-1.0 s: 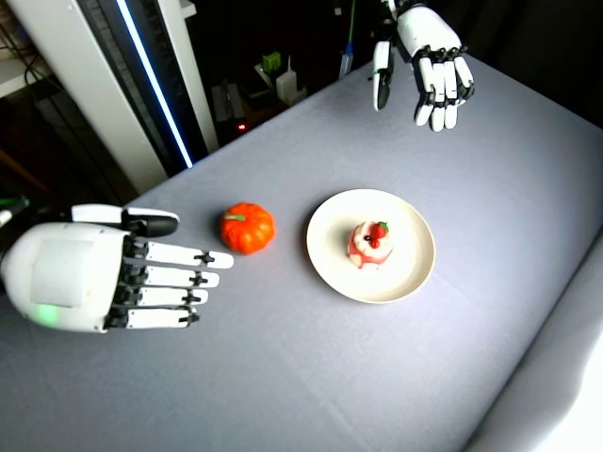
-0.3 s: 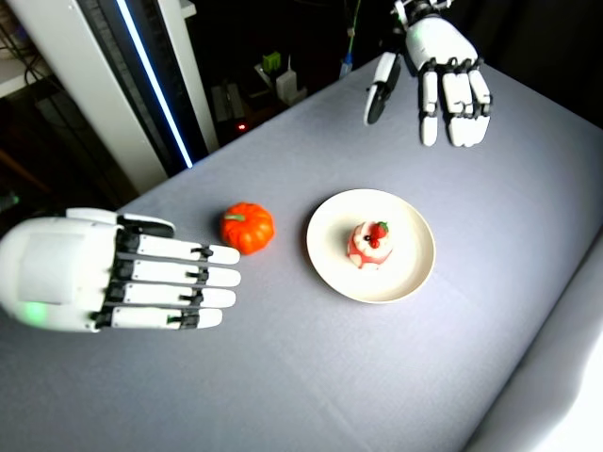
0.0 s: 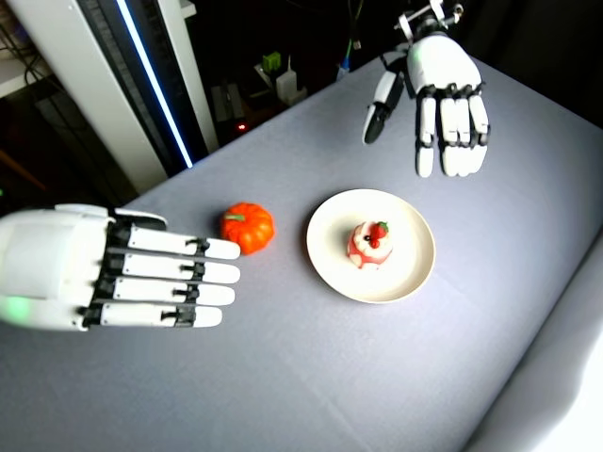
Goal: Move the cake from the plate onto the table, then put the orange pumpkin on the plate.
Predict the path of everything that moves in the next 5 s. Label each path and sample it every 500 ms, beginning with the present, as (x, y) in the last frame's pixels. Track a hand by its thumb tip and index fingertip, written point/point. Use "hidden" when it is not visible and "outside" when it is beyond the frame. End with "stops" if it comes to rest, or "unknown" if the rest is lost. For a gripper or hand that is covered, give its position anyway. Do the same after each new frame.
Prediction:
small strawberry cake: (370, 245) (370, 245) (370, 245) (369, 246) (368, 244) (390, 210) (405, 162) (395, 159) (387, 161) stops
left robot hand: (165, 224)/(237, 250) (167, 225)/(241, 244) (171, 220)/(245, 244) (171, 231)/(247, 246) (172, 233)/(249, 245) (173, 229)/(250, 243) (175, 227)/(250, 242) (176, 223)/(249, 242) (178, 216)/(252, 235) (224, 210)/(285, 199) (229, 216)/(278, 213)
right robot hand: (367, 141)/(424, 175) (352, 176)/(389, 226) (345, 204)/(376, 263) (358, 217)/(379, 273) (360, 221)/(378, 265) (380, 197)/(398, 230) (395, 148)/(413, 180) (386, 142)/(413, 171) (377, 115)/(435, 147) (371, 101)/(443, 118) (373, 101)/(443, 119)

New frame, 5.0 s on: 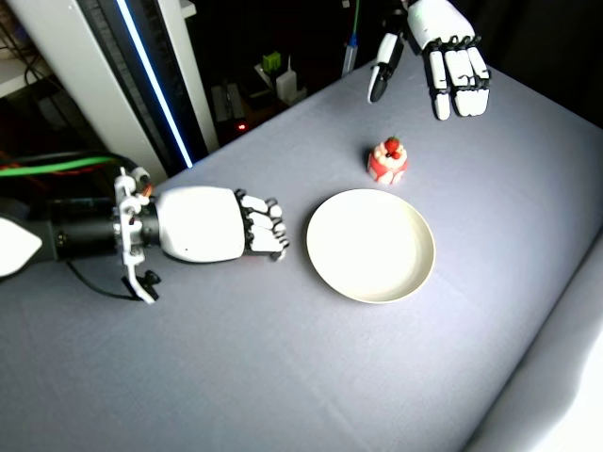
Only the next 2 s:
left robot hand: (229, 216)/(278, 213) (283, 211)/(332, 205) (337, 206)/(385, 198) (348, 218)/(406, 218) (316, 203)/(401, 183)
right robot hand: (373, 101)/(443, 119) (374, 102)/(441, 119) (375, 103)/(440, 119) (383, 101)/(459, 110) (383, 97)/(451, 104)

